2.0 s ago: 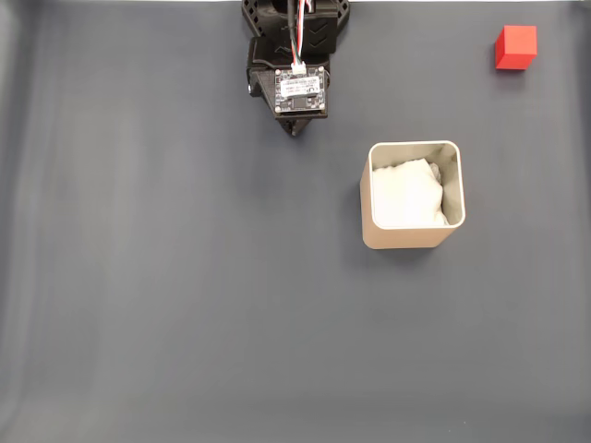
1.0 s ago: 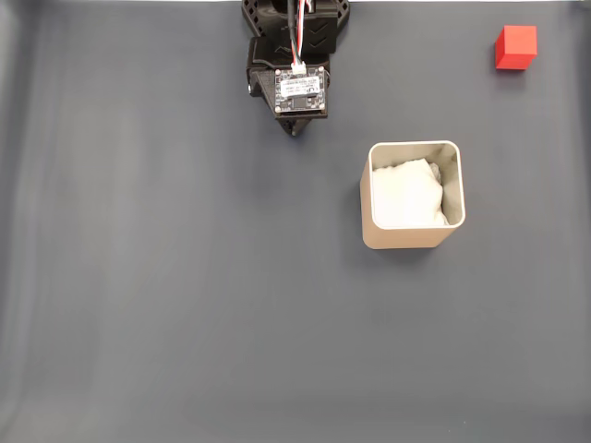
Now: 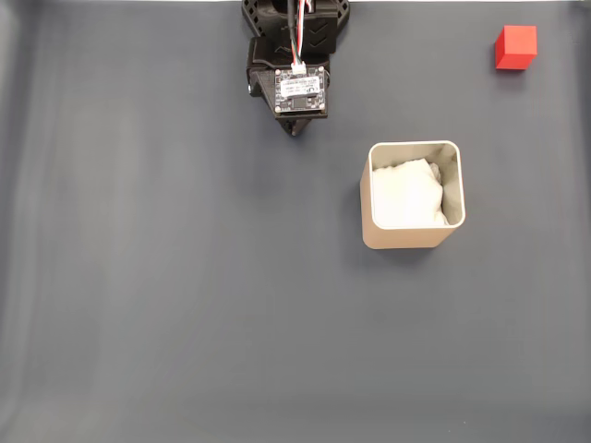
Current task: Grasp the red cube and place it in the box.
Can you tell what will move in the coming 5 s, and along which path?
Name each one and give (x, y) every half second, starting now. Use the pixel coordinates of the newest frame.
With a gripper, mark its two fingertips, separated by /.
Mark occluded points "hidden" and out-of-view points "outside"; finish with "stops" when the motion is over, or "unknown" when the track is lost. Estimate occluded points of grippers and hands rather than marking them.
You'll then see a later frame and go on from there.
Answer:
black robot gripper: (292, 135)/(295, 136) (292, 135)/(295, 136) (292, 135)/(295, 136) (292, 135)/(295, 136) (292, 135)/(295, 136) (290, 146)/(296, 149) (294, 159)/(301, 161) (327, 171)/(336, 170) (415, 133)/(421, 128) (467, 65)/(470, 59) (483, 34)/(485, 29)

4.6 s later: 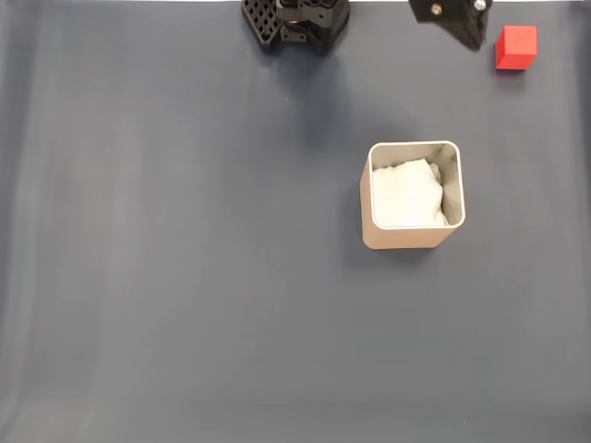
black robot gripper: (476, 50)/(478, 43) (485, 30)/(487, 25) (494, 10)/(495, 7) (513, 19)/(514, 11) (530, 40)/(528, 10) (525, 50)/(522, 4) (515, 55)/(513, 0) (520, 61)/(517, 2) (520, 63)/(517, 4) (520, 66)/(517, 6) (517, 71)/(514, 11)

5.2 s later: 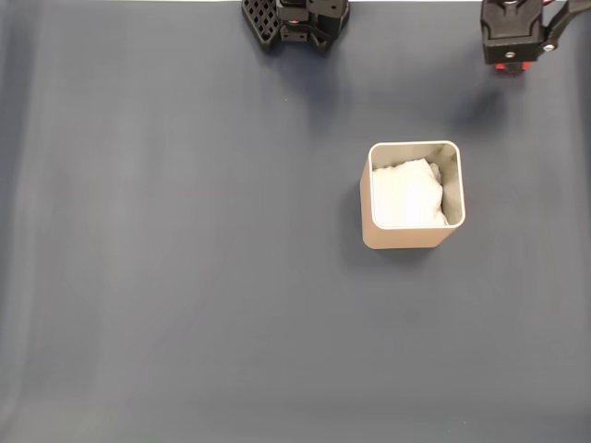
red cube: (515, 47) (515, 47) (515, 47) (515, 47) (514, 58) (508, 54) (505, 61) (502, 93) (488, 122) (459, 144) (430, 166)
black robot gripper: (514, 73)/(513, 13) (508, 70)/(507, 12) (503, 70)/(504, 12) (505, 75)/(505, 20) (505, 77)/(506, 43) (498, 71)/(502, 39) (493, 78)/(502, 46) (483, 109)/(504, 77) (463, 137)/(492, 106) (434, 157)/(464, 127) (405, 176)/(436, 149)

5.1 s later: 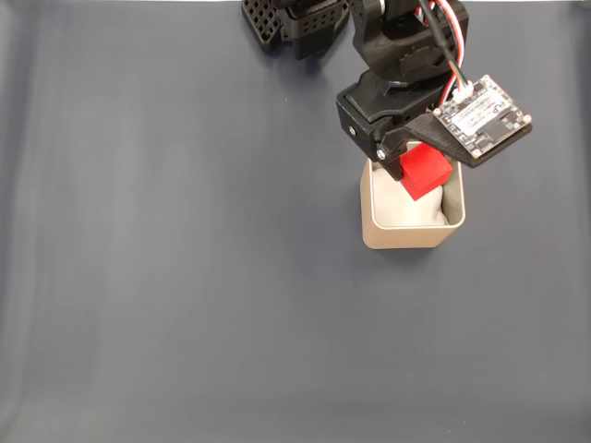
red cube: (424, 171) (426, 175) (400, 203) stops
black robot gripper: (399, 180)/(430, 153) (400, 184)/(433, 156) (398, 188)/(457, 140) (391, 185)/(482, 110) (392, 189)/(494, 110) (377, 202)/(417, 176) (336, 208)/(345, 208) (298, 190)/(306, 191) (286, 168)/(293, 170) (284, 153)/(291, 156) (284, 146)/(290, 148)

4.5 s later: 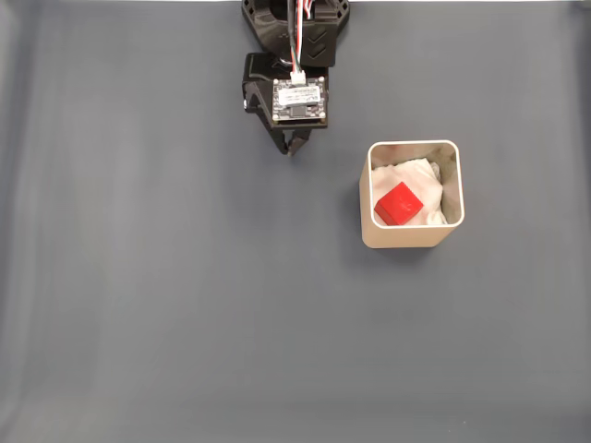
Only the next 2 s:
black robot gripper: (284, 153)/(291, 156) (284, 146)/(290, 148) (284, 138)/(289, 140) stops

